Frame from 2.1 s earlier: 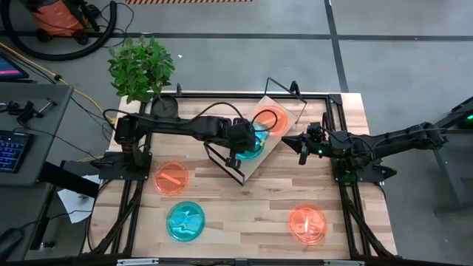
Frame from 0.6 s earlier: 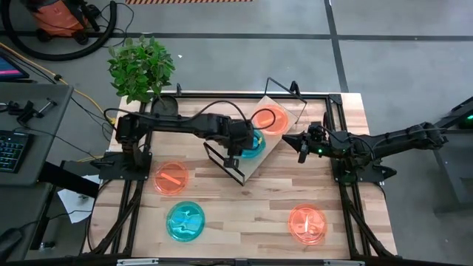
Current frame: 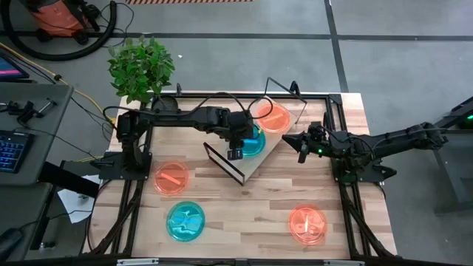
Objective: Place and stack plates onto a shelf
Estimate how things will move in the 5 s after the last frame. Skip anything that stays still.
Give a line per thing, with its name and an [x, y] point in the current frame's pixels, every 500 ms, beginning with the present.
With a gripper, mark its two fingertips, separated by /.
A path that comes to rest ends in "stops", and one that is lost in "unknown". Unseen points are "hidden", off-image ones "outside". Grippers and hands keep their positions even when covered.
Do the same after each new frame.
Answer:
robot's left gripper: [243, 138]/[243, 143] [245, 127]/[246, 132] [233, 108]/[233, 111] [212, 113]/[212, 113] [209, 112]/[209, 112] [208, 112]/[208, 112] [208, 110]/[208, 110] [208, 110]/[208, 110] [208, 110]/[208, 110] [208, 115]/[208, 115] [208, 114]/[208, 114]
robot's right gripper: [282, 137]/[282, 137] [281, 139]/[281, 139] [266, 156]/[266, 156] [262, 155]/[262, 155] [260, 149]/[260, 149] [271, 125]/[271, 125] [267, 122]/[267, 122] [262, 126]/[262, 126] [264, 121]/[264, 121] [275, 134]/[275, 134] [274, 133]/[274, 133]

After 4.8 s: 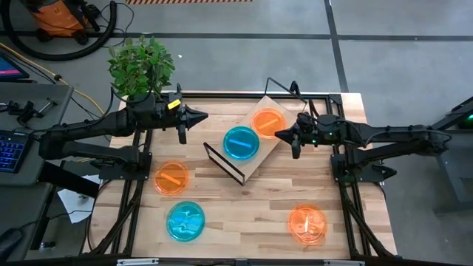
orange translucent plate: [307, 224] [307, 224] [307, 224] [307, 224] [307, 225] [301, 224] [282, 209] [265, 144] [268, 119] stops
robot's right gripper: [275, 135]/[275, 135] [275, 146]/[275, 145] [304, 198]/[308, 193] [311, 206]/[317, 202] [309, 213]/[314, 208] [313, 209]/[313, 209] [297, 209]/[297, 209] [284, 141]/[284, 141] [284, 126]/[284, 126] [285, 126]/[285, 126] [280, 123]/[284, 126]

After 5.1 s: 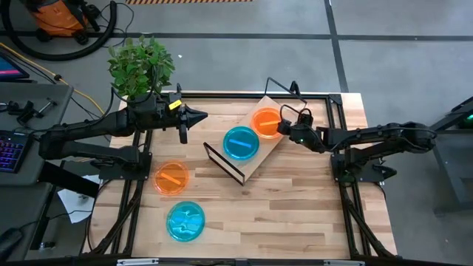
blue translucent plate: [186, 221] [186, 221] [186, 221] [186, 221] [186, 221] [186, 221] [186, 221] [186, 221] [186, 220] [190, 212] [210, 169]
robot's left gripper: [208, 114]/[208, 114] [207, 114]/[207, 114] [208, 115]/[208, 115] [208, 116]/[208, 116] [197, 170]/[197, 171] [194, 196]/[190, 204] [200, 200]/[196, 208] [195, 200]/[191, 208] [195, 203]/[194, 204] [195, 199]/[195, 199] [190, 181]/[190, 181]
robot's right gripper: [278, 124]/[284, 127] [271, 126]/[275, 125] [279, 129]/[279, 123] [278, 129]/[279, 123] [278, 126]/[279, 121] [277, 130]/[278, 125] [276, 134]/[277, 129] stops

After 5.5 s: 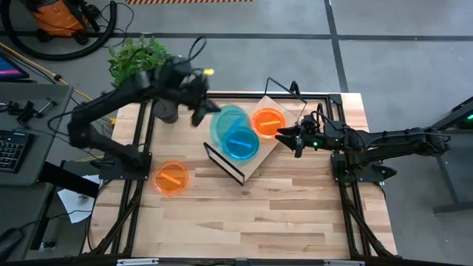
blue translucent plate: [230, 125] [237, 124] [241, 137] [242, 139] [241, 142] stops
robot's left gripper: [220, 110]/[220, 110] [230, 109]/[230, 109] [235, 121]/[235, 121] [236, 121]/[236, 122] [238, 121]/[239, 124] [242, 109]/[243, 114] [209, 121]/[209, 126] [202, 118]/[203, 122] [204, 128]/[204, 132] [191, 181]/[191, 185] [183, 192]/[184, 196]

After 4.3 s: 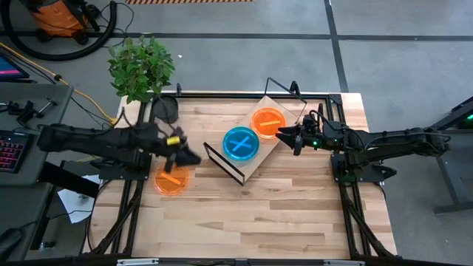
orange translucent plate: [171, 177] [171, 177] [171, 177] [171, 176] [171, 174] [172, 174] [173, 174] [174, 176] [177, 186] [208, 165] [238, 143]
robot's left gripper: [202, 160]/[200, 163] [184, 192]/[184, 196] [182, 191]/[183, 195] [179, 180]/[180, 184] [181, 184]/[182, 188] [180, 182]/[182, 188] [180, 183]/[182, 188] [180, 188]/[180, 188] [174, 194]/[174, 194] [186, 129]/[186, 129] [233, 121]/[233, 121]
robot's right gripper: [276, 134]/[278, 130] [276, 135]/[278, 130] [276, 135]/[279, 130] [276, 135]/[279, 131] [276, 135]/[279, 131] [276, 135]/[279, 131] [276, 135]/[279, 131] [276, 135]/[279, 131] [276, 135]/[279, 131] [276, 132]/[279, 129] [295, 108]/[292, 104]

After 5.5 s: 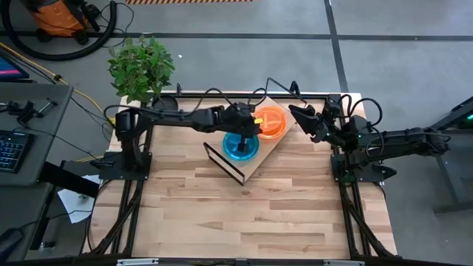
robot's left gripper: [262, 131]/[262, 131] [268, 131]/[268, 131] [266, 129]/[266, 132] [263, 129]/[264, 135] [242, 114]/[241, 119] [202, 124]/[202, 124] [196, 125]/[196, 125] [197, 131]/[197, 131] [189, 135]/[189, 135] [179, 135]/[179, 135] [183, 138]/[183, 138]
robot's right gripper: [292, 111]/[289, 107] [290, 113]/[288, 108] [290, 113]/[288, 108] [289, 113]/[287, 109] [288, 114]/[286, 109] [285, 116]/[285, 111] [285, 116]/[285, 114] [283, 117]/[283, 117] [283, 117]/[283, 117] [281, 120]/[281, 120] [280, 121]/[280, 121]

